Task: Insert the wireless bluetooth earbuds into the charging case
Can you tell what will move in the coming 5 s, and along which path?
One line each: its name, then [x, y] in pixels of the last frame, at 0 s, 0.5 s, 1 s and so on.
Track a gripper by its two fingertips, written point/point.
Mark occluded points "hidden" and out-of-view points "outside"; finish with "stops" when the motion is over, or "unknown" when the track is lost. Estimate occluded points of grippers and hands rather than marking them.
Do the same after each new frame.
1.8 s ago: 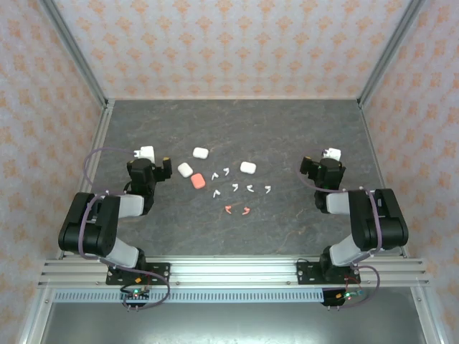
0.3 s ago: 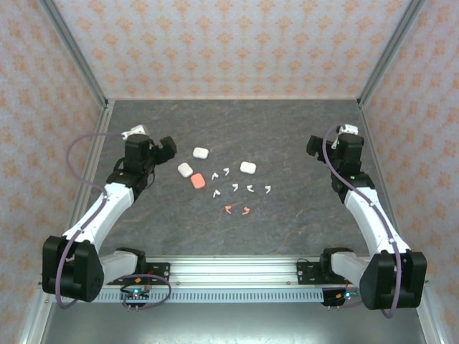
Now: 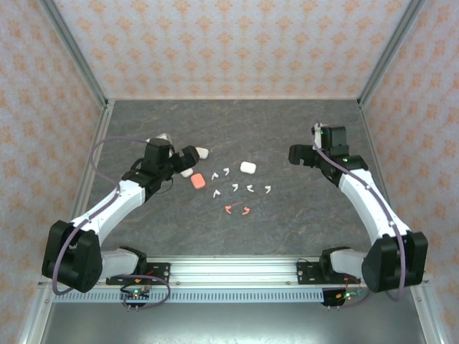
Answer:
white charging case: [248, 168] [248, 168] [248, 168] [248, 168] [248, 168] hidden [247, 159] [250, 149] [252, 140] [252, 142] [252, 144]
robot's left gripper: [172, 163]/[193, 153] [177, 163]/[197, 153] [176, 162]/[196, 152] [174, 162]/[195, 152] [174, 162]/[195, 152] [174, 163]/[195, 152] [176, 159]/[197, 149] [209, 144]/[224, 142] [233, 141]/[245, 142] [246, 141]/[253, 142] [249, 142]/[252, 143]
robot's right gripper: [295, 152]/[321, 154] [261, 169]/[282, 158] [241, 174]/[257, 159] [241, 174]/[253, 162] [243, 175]/[252, 165] [244, 175]/[251, 167] [250, 169]/[256, 162] [254, 144]/[261, 136] [252, 145]/[259, 135] [251, 146]/[257, 136] [249, 152]/[260, 136]

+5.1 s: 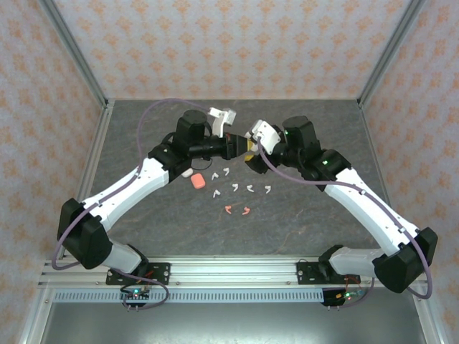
white charging case: [252, 144] [248, 146] [247, 147] [247, 146] [247, 145] [235, 155] [224, 164] [214, 171] [212, 172] stops
robot's left gripper: [248, 142]/[251, 143] [242, 144]/[245, 146] [244, 147]/[246, 150] [243, 147]/[246, 150] [244, 148]/[246, 151] [237, 156]/[239, 159] [219, 172]/[221, 175] [211, 175]/[213, 178] [206, 177]/[209, 180] stops
robot's right gripper: [248, 156]/[262, 136] [263, 159]/[280, 145] [257, 148]/[268, 137] [254, 144]/[265, 133] [254, 138]/[266, 128] [261, 145]/[273, 142] [250, 178]/[260, 177] [229, 178]/[238, 177] [211, 171]/[219, 169] [209, 175]/[217, 173] [212, 176]/[217, 174]

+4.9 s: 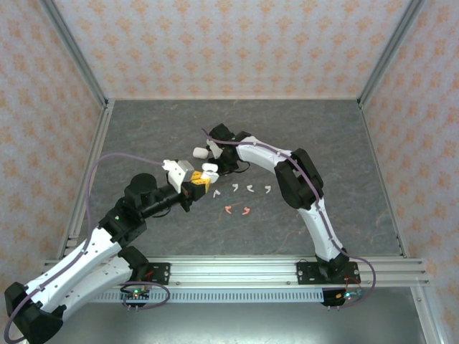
white charging case: [209, 173] [211, 172] [214, 170] [218, 167] [232, 160] [234, 160] [236, 160] [236, 161] [236, 161] [232, 159] [227, 158]
white earbud: hidden hidden hidden [239, 150] [242, 148] [237, 152] [233, 156] [232, 158] hidden hidden [223, 158]
robot's left gripper: [206, 177]/[209, 180] [206, 177]/[209, 180] [207, 176]/[210, 179] [215, 170]/[218, 172] [229, 163]/[231, 166] [234, 163]/[236, 165] [234, 163]/[236, 166] [234, 164]/[236, 166] [234, 164]/[236, 166] [231, 161]/[233, 164] [223, 162]/[225, 165]
robot's right gripper: [211, 176]/[217, 174] [213, 176]/[216, 175] [223, 170]/[225, 169] [245, 145]/[248, 144] [246, 146]/[248, 144] [240, 151]/[242, 149] [236, 156]/[238, 154] [234, 157]/[236, 154] [231, 158]/[236, 151] [241, 136]/[251, 129] [246, 132]/[256, 133]

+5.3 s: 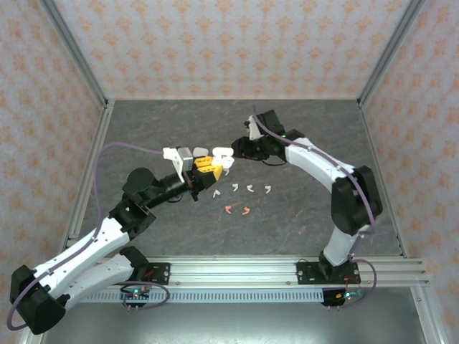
white charging case: [223, 158] [222, 160] [221, 161] [222, 161] [222, 161] [223, 161] [228, 159] [232, 158] stops
white earbud: [219, 158] [217, 160] [217, 161] [217, 161] [218, 161] [219, 161] [224, 159] [228, 158] stops
white earbud: [227, 171] [227, 171] [227, 171] [227, 171] hidden hidden hidden [243, 154] [237, 156] stops
robot's left gripper: [219, 162]/[221, 165] [217, 163]/[219, 167] [217, 164]/[219, 167] [217, 164]/[220, 168] [218, 165]/[220, 168] [219, 164]/[222, 167] [227, 164]/[229, 166] stops
robot's right gripper: [232, 152]/[241, 153] [220, 161]/[228, 161] [222, 169]/[229, 168] [223, 169]/[228, 169] [226, 170]/[229, 170] [246, 146]/[249, 145] [252, 138]/[255, 137] [245, 147]/[247, 145] [240, 150]/[242, 148] [239, 154]/[241, 152] [237, 157]/[241, 152]

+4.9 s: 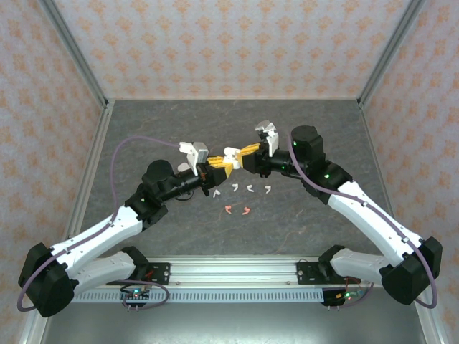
white charging case: [232, 158] [233, 158] [232, 154] [235, 153] [238, 151] [239, 152] [239, 154] [239, 155] [247, 153] [250, 154] [250, 161]
white earbud: [229, 158] [229, 157] [229, 153] hidden [234, 150] [235, 151] hidden hidden hidden hidden hidden
white earbud: [236, 158] [238, 158] [237, 154] hidden hidden [243, 151] hidden hidden hidden hidden hidden
robot's left gripper: [229, 162]/[232, 164] [229, 161]/[231, 163] [229, 157]/[231, 160] [234, 156]/[236, 159] [235, 155]/[237, 158] [236, 155]/[238, 158] [236, 155]/[238, 158] [236, 156]/[238, 159] [241, 155]/[244, 157] [247, 155]/[250, 155] [249, 163]/[252, 163]
robot's right gripper: [238, 157]/[241, 153] [241, 144]/[249, 137] [242, 142]/[252, 134] [233, 150]/[240, 143] [233, 156]/[240, 148] [238, 158]/[244, 147] [238, 159]/[245, 148] [239, 158]/[249, 146] [255, 139]/[272, 136] [275, 137]/[298, 139] [272, 143]/[294, 146]

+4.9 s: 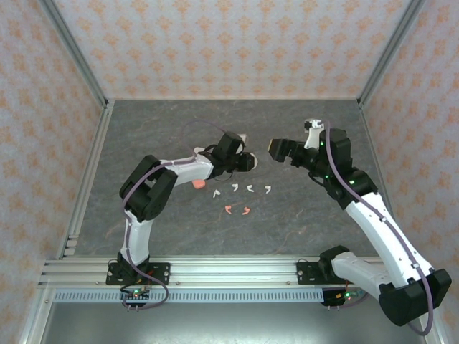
pink charging case: [198, 181] [198, 181] [198, 181] [198, 181] hidden hidden hidden hidden [215, 163] [221, 161] [223, 161]
robot's left gripper: [249, 161]/[252, 162] [246, 163]/[253, 163] [234, 160]/[244, 160] [194, 147]/[210, 145] [152, 157]/[169, 147] [143, 162]/[159, 150] [143, 164]/[160, 152] [144, 164]/[161, 152] [159, 152]/[172, 145] [201, 150]/[209, 151] [217, 160]/[223, 162]
robot's right gripper: [273, 143]/[295, 145] [271, 144]/[293, 146] [272, 149]/[296, 151] [248, 155]/[272, 155] [207, 178]/[231, 173] [192, 186]/[211, 177] [192, 187]/[206, 180] [194, 186]/[204, 181] [209, 177]/[218, 170] [225, 167]/[233, 156] [224, 169]/[231, 157]

